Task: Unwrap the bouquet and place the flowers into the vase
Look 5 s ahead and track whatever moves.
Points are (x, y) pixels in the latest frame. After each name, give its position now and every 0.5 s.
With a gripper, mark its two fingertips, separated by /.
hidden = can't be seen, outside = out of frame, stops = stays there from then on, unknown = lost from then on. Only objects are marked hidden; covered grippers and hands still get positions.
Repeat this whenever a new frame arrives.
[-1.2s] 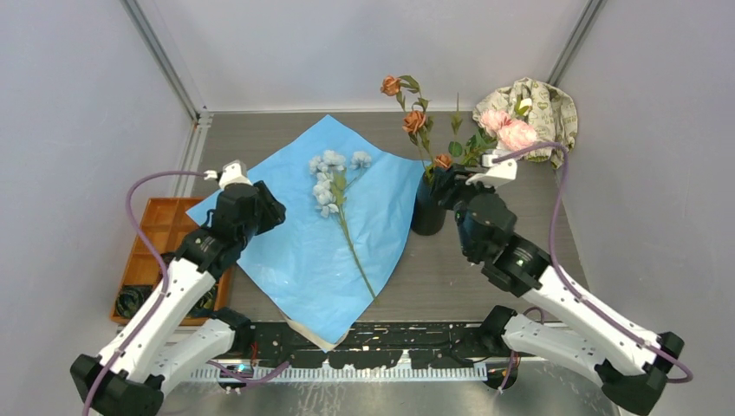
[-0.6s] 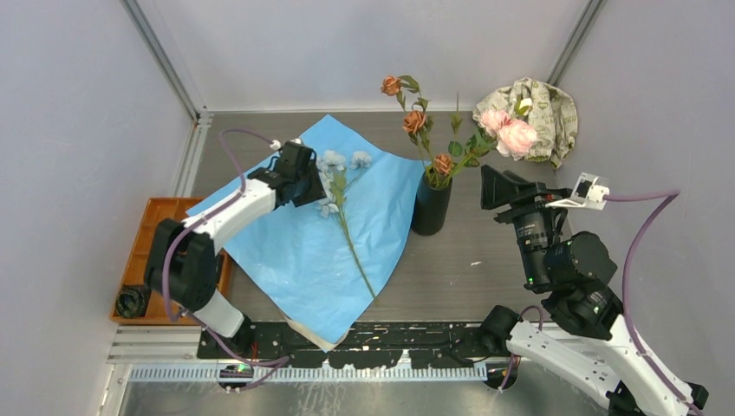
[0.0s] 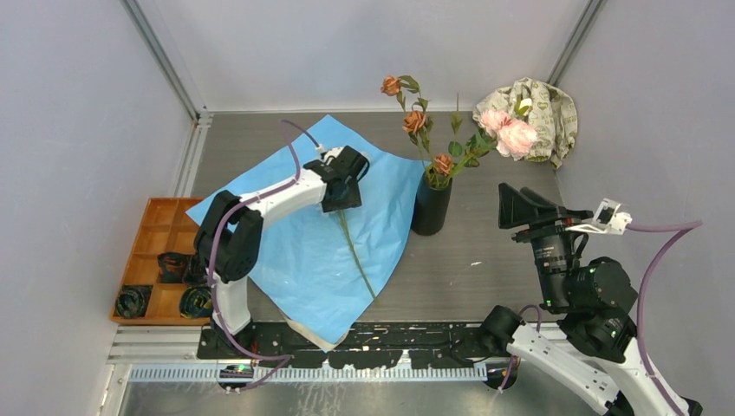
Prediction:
light blue flower stem: (340, 200) (340, 200) (341, 195) (341, 189) (349, 175) (385, 124) (413, 84) (430, 74) (444, 89) (441, 113) (440, 123)
robot's left gripper: (335, 208)/(353, 204) (327, 189)/(347, 185) (324, 210)/(342, 207) (333, 211)/(334, 211) (333, 173)/(334, 173) (374, 124)/(376, 124) (413, 84)/(414, 85) (443, 65)/(444, 66) (446, 78)/(447, 79) (441, 125)/(442, 126) (434, 140)/(440, 142)
robot's right gripper: (499, 181)/(519, 185) (491, 186)/(512, 188) (489, 188)/(510, 191) (489, 189)/(509, 191) (486, 191)/(507, 194) (491, 194)/(512, 197) (504, 196)/(524, 200) (485, 195)/(505, 199) stops

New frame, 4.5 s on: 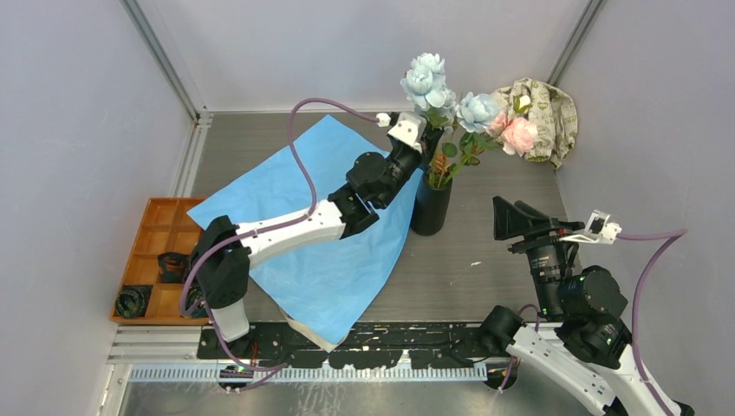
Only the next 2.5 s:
light blue flower stem: (441, 115) (440, 124) (439, 133) (424, 125) (422, 120) (421, 120)
orange rose stem: (427, 132) (427, 130) (426, 129) (436, 126) (449, 125) (449, 125)
robot's left gripper: (441, 126)/(442, 127) (434, 140)/(440, 143) (424, 144)/(442, 151) (403, 153)/(423, 160) (341, 176)/(360, 179) (251, 206)/(270, 202)
robot's right gripper: (493, 195)/(513, 199) (489, 195)/(509, 199) (485, 195)/(506, 198) (476, 193)/(501, 198) (480, 186)/(512, 199) (493, 186)/(526, 204)

